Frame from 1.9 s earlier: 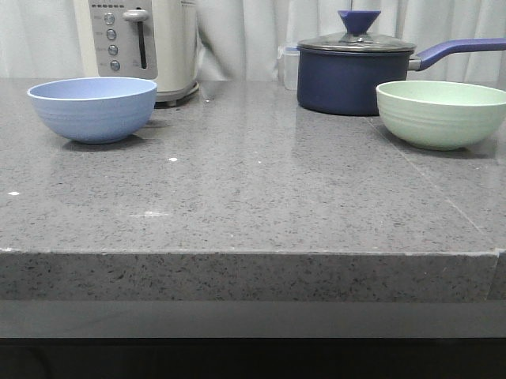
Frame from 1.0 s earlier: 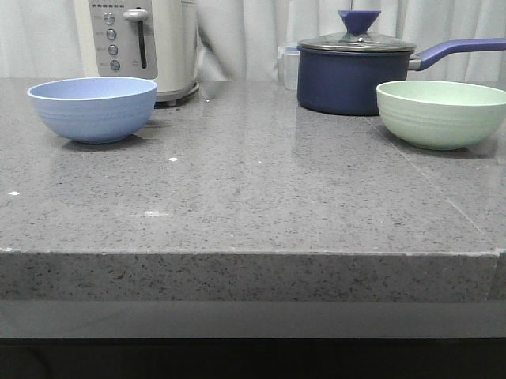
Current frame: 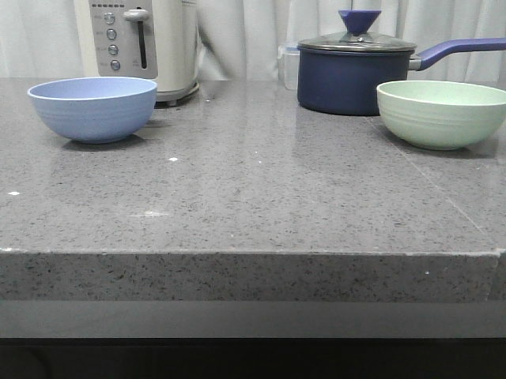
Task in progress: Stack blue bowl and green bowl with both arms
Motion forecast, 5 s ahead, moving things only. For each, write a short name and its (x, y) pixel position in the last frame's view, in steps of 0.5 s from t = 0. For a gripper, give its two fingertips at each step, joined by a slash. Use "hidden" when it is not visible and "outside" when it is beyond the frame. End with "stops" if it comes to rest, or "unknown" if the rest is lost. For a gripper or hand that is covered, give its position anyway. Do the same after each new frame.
green bowl: (443, 114) (443, 114) (443, 114) (443, 114) (443, 113) (446, 109) (450, 105) (396, 81) (302, 93) (266, 114) (266, 118)
right gripper: outside outside outside outside outside outside (491, 98)/(504, 101) (436, 74)/(450, 76) (342, 85)/(356, 84) (304, 104)/(319, 102) (306, 73)/(332, 70)

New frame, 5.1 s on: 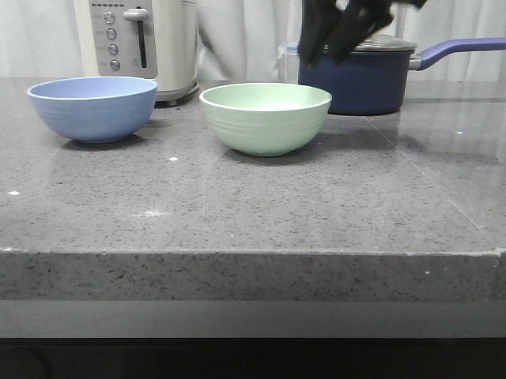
blue bowl: (92, 109) (92, 109) (92, 109) (92, 109) (92, 109) (92, 109) (92, 109) (92, 109) (92, 109) (88, 107) (88, 90)
left gripper: outside outside outside outside outside outside outside (27, 24)/(0, 43) (62, 78)/(6, 98) (53, 95)/(24, 105) (51, 82)/(30, 87)
right gripper: (307, 65)/(336, 61) (442, 16)/(474, 11) (427, 70)/(456, 64) (371, 115)/(386, 118) (348, 134)/(357, 140) stops

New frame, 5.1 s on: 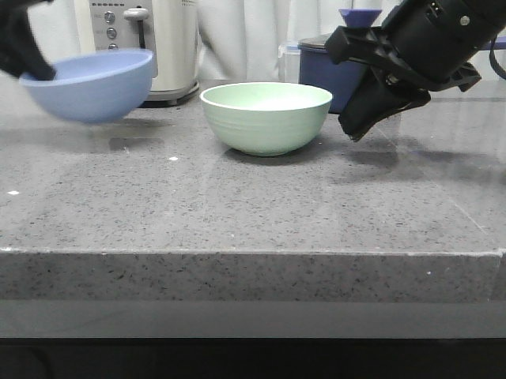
blue bowl: (89, 86) (197, 29) (226, 54) (254, 79) (265, 90) stops
left gripper: (51, 78)/(30, 83) (161, 10)/(139, 17) (192, 36)/(170, 42) (222, 63)/(200, 68) outside outside outside outside outside outside outside

